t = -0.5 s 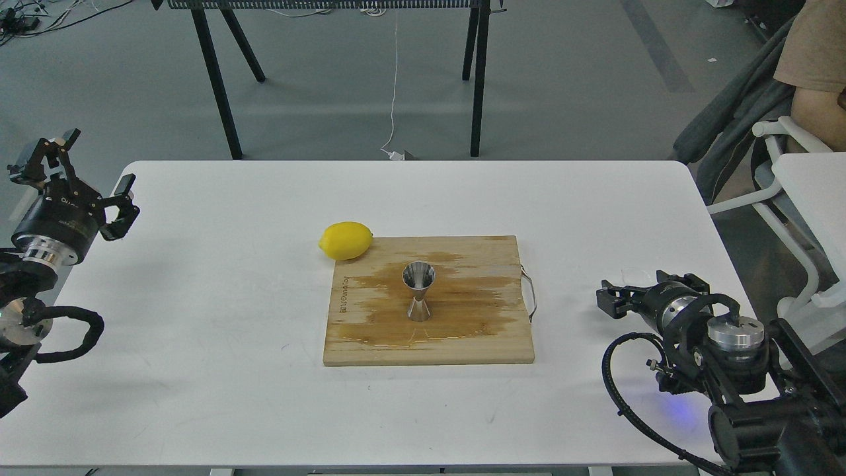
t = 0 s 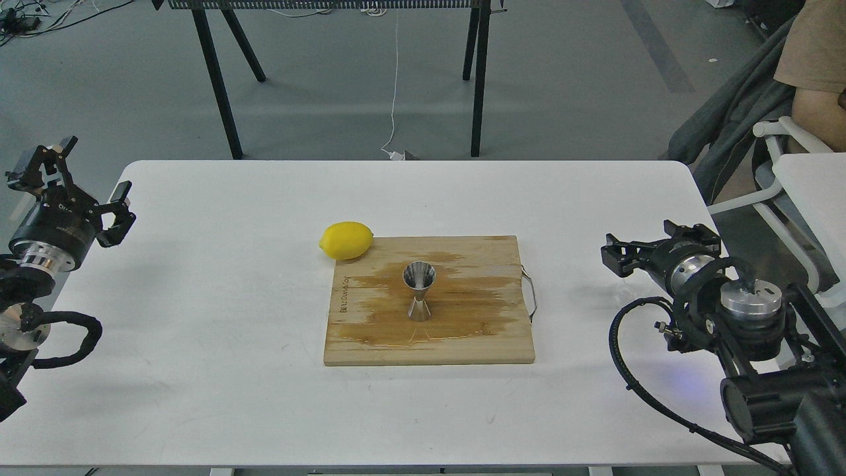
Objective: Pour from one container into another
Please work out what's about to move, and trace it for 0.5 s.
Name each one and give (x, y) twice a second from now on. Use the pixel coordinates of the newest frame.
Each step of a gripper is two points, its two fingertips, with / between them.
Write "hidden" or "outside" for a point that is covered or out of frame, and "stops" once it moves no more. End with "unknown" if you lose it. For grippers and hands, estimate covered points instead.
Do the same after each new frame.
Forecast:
robot's right gripper: (677, 211)/(622, 224) (768, 63)/(694, 97)

